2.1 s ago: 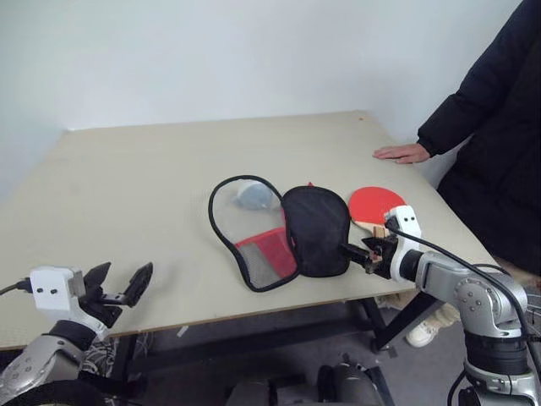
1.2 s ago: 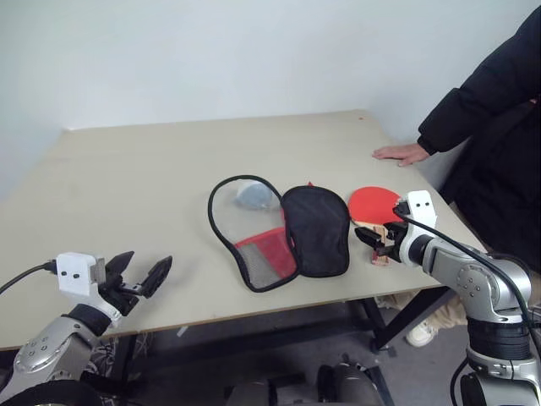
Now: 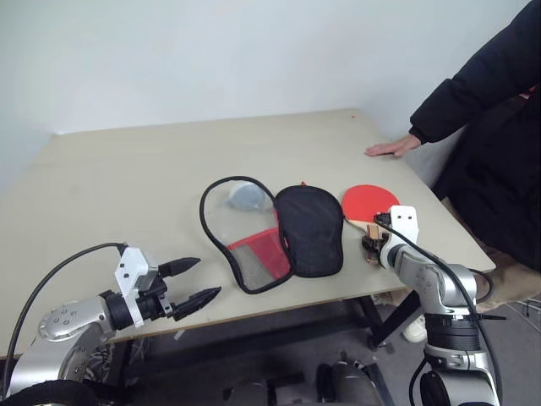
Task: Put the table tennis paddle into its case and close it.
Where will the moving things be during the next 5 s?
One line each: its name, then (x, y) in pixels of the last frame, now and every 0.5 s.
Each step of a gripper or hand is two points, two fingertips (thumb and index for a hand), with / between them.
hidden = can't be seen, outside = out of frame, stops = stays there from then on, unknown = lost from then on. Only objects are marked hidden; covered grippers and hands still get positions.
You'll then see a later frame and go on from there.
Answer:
red table tennis paddle: (370, 214) (368, 202) (352, 198) (317, 211) (297, 219) (297, 220) stops
red and black paddle case: (271, 233) (265, 235) (259, 237) (258, 240) (258, 241) (259, 241) (259, 240) (258, 241) (259, 241) (260, 240) (282, 233)
blue and white plush zipper charm: (246, 195) (241, 197) (237, 199) (237, 201) (238, 201) (238, 201) (238, 201) (236, 202) (238, 202) stops
left gripper: (200, 260)/(221, 288) (203, 259)/(224, 287) (204, 261)/(225, 288) (203, 263)/(225, 290) (204, 264)/(225, 291) (203, 263)/(224, 289) (202, 262)/(223, 288) (187, 255)/(210, 277) (178, 251)/(188, 259) (203, 250)/(205, 253) (259, 241)/(262, 244)
right gripper: (364, 239)/(381, 236) (363, 227)/(377, 225) (350, 224)/(364, 221) (322, 237)/(335, 231) (305, 244)/(319, 237) (302, 243)/(320, 236) (299, 242)/(322, 235) (315, 223)/(339, 206) (331, 213)/(350, 189) (329, 215)/(347, 189) (338, 204)/(356, 178)
hand on the left: (396, 155)/(365, 154) (390, 153)/(361, 152) (387, 151)/(357, 151) stops

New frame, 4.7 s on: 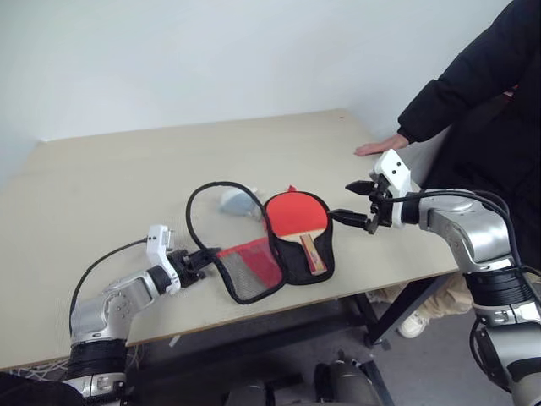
red table tennis paddle: (299, 223) (299, 223) (300, 224) (300, 225) (300, 225) (301, 225) (304, 225) (307, 225) (309, 225) stops
red and black paddle case: (260, 239) (296, 228) (298, 231) (299, 233) (300, 234) (301, 234) (304, 234) (308, 234) (310, 235) stops
blue and white plush zipper charm: (239, 201) (243, 201) (245, 201) (246, 201) (247, 200) (248, 200) (251, 200) (255, 200) (257, 200) stops
left gripper: (218, 249)/(221, 251) (286, 236)/(289, 239) (284, 241)/(287, 244) (282, 245)/(284, 249) (287, 253)/(290, 257) (293, 259)/(296, 262) (295, 256)/(299, 259) (298, 253)/(301, 256) stops
right gripper: (327, 213)/(345, 187) (345, 197)/(363, 172) (340, 207)/(357, 181) (334, 217)/(350, 190) (328, 228)/(343, 200) (324, 235)/(338, 207) (323, 236)/(336, 208) (321, 238)/(334, 209) (320, 239)/(332, 209) (317, 240)/(330, 210) (315, 241)/(327, 211)
hand on the left: (385, 154)/(355, 154) (385, 154)/(355, 154) (385, 154)/(355, 154) (385, 155)/(356, 155) (379, 147)/(356, 150) (370, 136)/(358, 141) (372, 148)/(361, 152) (374, 160)/(365, 163) (376, 164)/(366, 167) (376, 165)/(364, 170) (377, 166)/(362, 172)
hand on the right: outside outside outside outside outside (525, 256)/(529, 264) (522, 244)/(526, 251) (519, 232)/(524, 238) (515, 232)/(521, 238) (512, 232)/(517, 238) (508, 232)/(513, 238)

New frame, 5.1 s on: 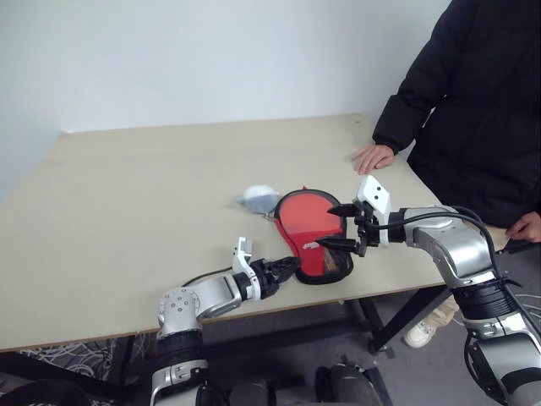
red table tennis paddle: (313, 226) (313, 225) (314, 225) (314, 226) (315, 226) (318, 226) (320, 224) (317, 228) (306, 245) (295, 269) (296, 267)
red and black paddle case: (314, 235) (315, 234) (316, 234) (316, 234) (318, 234) (320, 234) (321, 233) (318, 238) (307, 257) (293, 283) (294, 281)
blue and white plush zipper charm: (260, 200) (260, 200) (261, 200) (261, 199) (263, 199) (265, 198) (266, 197) (264, 199) (255, 209) (242, 226) (243, 224)
left gripper: (298, 257)/(301, 261) (297, 259)/(300, 263) (301, 261)/(304, 264) (308, 256)/(311, 259) (309, 246)/(312, 250) (312, 247)/(314, 250) (314, 248)/(317, 252) (310, 258)/(312, 263) (295, 285)/(297, 288) (274, 320)/(277, 324) (277, 312)/(280, 317)
hand on the left: (377, 167)/(364, 174) (383, 162)/(371, 162) (383, 166)/(369, 167) (384, 170)/(369, 176) (391, 173)/(370, 178) (388, 171)/(372, 176) (386, 172)/(373, 178) (382, 172)/(371, 178) (377, 171)/(367, 178) stops

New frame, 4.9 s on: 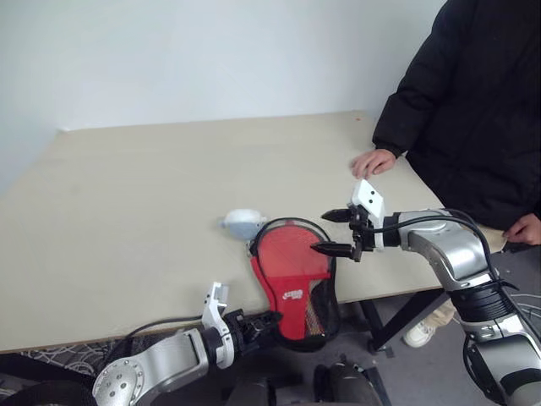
blue and white plush zipper charm: (243, 224) (239, 226) (239, 226) (239, 226) (238, 226) (244, 223) (249, 219) (254, 216) (256, 215) stops
left gripper: (279, 313)/(282, 317) (269, 310)/(272, 315) (249, 274)/(261, 278) (228, 238)/(249, 242) (215, 209)/(242, 213) (225, 210)/(247, 213) (236, 210)/(252, 212) (245, 209)/(257, 210) (247, 208)/(260, 209) stops
right gripper: (310, 246)/(321, 217) (294, 244)/(306, 215) (285, 250)/(298, 223) (275, 256)/(291, 231) (268, 261)/(285, 238) (267, 262)/(284, 239) (266, 264)/(282, 241) (264, 264)/(281, 241) (261, 255)/(280, 234) (261, 254)/(280, 232) (264, 252)/(279, 235)
hand on the left: (375, 173)/(366, 178) (370, 172)/(362, 178) (369, 171)/(361, 177) (368, 171)/(361, 177) (368, 170)/(360, 177) (364, 170)/(356, 175) (360, 170)/(351, 173) stops

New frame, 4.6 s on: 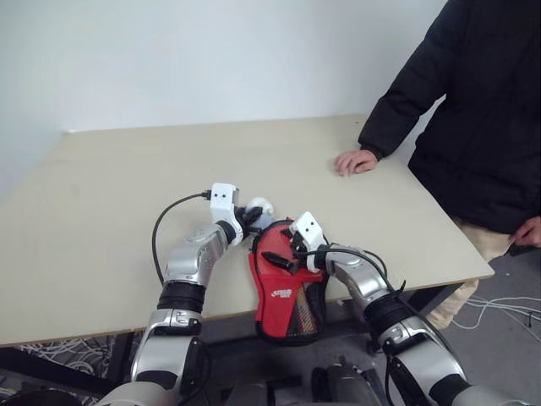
blue and white plush zipper charm: (259, 214) (260, 214) (261, 215) (261, 215) (248, 208) (257, 197) (276, 195) (295, 195) (303, 206) (300, 221) (290, 227)
left gripper: (249, 207)/(262, 208) (251, 208)/(263, 208) (252, 208)/(264, 209) (252, 209)/(265, 209) (239, 200)/(250, 201) (248, 190)/(260, 191) (268, 187)/(279, 190) (290, 186)/(300, 191) (300, 195)/(309, 203) (300, 210)/(303, 220) (291, 214)/(291, 231)
right gripper: (261, 254)/(281, 232) (265, 252)/(279, 236) (269, 250)/(277, 241) (272, 248)/(276, 244) (272, 249)/(275, 245) (271, 249)/(274, 245) (271, 249)/(274, 246) (271, 249)/(275, 246) (270, 250)/(274, 247) (269, 251)/(272, 247) (265, 253)/(268, 250)
hand on the left: (356, 172)/(349, 174) (357, 172)/(350, 175) (358, 172)/(351, 175) (358, 172)/(352, 175) (357, 172)/(351, 175) (357, 172)/(351, 175) (361, 172)/(354, 177) (367, 172)/(357, 179) (368, 172)/(357, 179) (366, 172)/(355, 178) (361, 171)/(351, 178)
hand on the right: (512, 238)/(517, 244) (513, 239)/(518, 244) (513, 239)/(518, 245) (513, 240)/(518, 245) (511, 240)/(516, 245) (509, 239)/(515, 244) (509, 240)/(515, 245) (510, 240)/(515, 245) (509, 239)/(514, 245) (507, 238)/(512, 243) (501, 235)/(507, 240)

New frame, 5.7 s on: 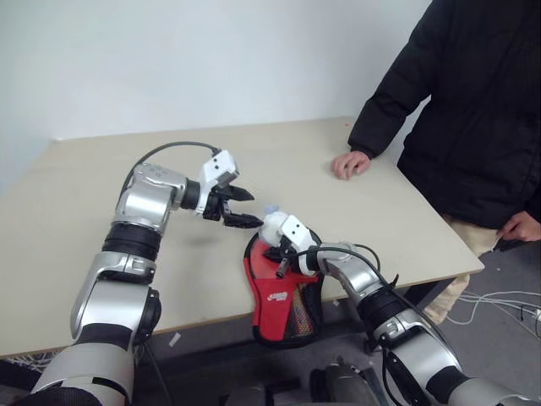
red table tennis paddle: (286, 271) (288, 271) (290, 271) (292, 271) (294, 271) stops
red and black paddle case: (284, 283) (286, 283) (288, 283) (290, 284) (293, 285) (296, 285) stops
blue and white plush zipper charm: (276, 228) (281, 227) (291, 225) (291, 227) (292, 228) (292, 229) (293, 229) (293, 229) (295, 231) stops
left gripper: (254, 199)/(264, 223) (238, 207)/(248, 234) (232, 223)/(245, 251) (246, 234)/(261, 262) (262, 243)/(278, 270) (277, 251)/(296, 278) (283, 251)/(295, 269) (287, 255)/(292, 260) (290, 257)/(294, 260) stops
right gripper: (263, 255)/(266, 251) (267, 262)/(273, 251) (275, 281)/(287, 252) (284, 269)/(296, 240) (288, 249)/(300, 221) (292, 228)/(305, 201) (282, 222)/(297, 198) (276, 222)/(292, 200) (279, 230)/(295, 210) (284, 237)/(298, 217) (288, 237)/(300, 218)
hand on the left: (358, 172)/(348, 178) (359, 172)/(350, 179) (360, 173)/(352, 179) (361, 173)/(353, 178) (362, 173)/(355, 177) (363, 173)/(357, 175) stops
hand on the right: (499, 233)/(505, 239) (501, 235)/(506, 239) (504, 236)/(509, 241) (506, 236)/(511, 242) (508, 237)/(514, 242) (511, 238)/(516, 243) stops

